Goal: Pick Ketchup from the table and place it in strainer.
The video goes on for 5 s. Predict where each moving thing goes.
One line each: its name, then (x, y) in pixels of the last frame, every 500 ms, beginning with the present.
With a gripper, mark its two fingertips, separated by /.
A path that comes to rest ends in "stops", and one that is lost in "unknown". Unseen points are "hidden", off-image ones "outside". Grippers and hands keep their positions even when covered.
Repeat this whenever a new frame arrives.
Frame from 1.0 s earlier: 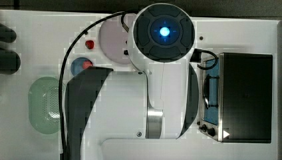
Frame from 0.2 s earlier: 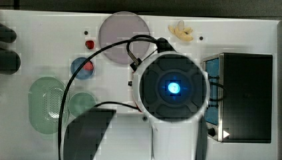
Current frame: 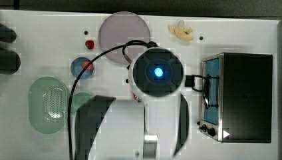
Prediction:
red ketchup bottle: (141, 92) hidden (141, 92) (141, 92) hidden hidden hidden (104, 82) (76, 97) (50, 106) (49, 109)
gripper: (158, 95)/(138, 75) (154, 100)/(133, 94) (153, 92)/(132, 93) (151, 94)/(132, 97) (149, 96)/(132, 99) (146, 91)/(134, 93) (150, 98)/(136, 101) (131, 81)/(114, 84) (79, 99)/(61, 101) (49, 114)/(32, 115) (49, 117)/(31, 116)

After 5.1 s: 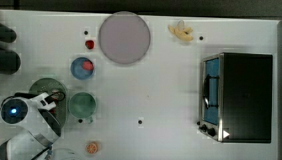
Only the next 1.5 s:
gripper: (50, 116)/(31, 114) (59, 109)/(36, 104) (65, 108)/(39, 94) (129, 95)/(108, 72)

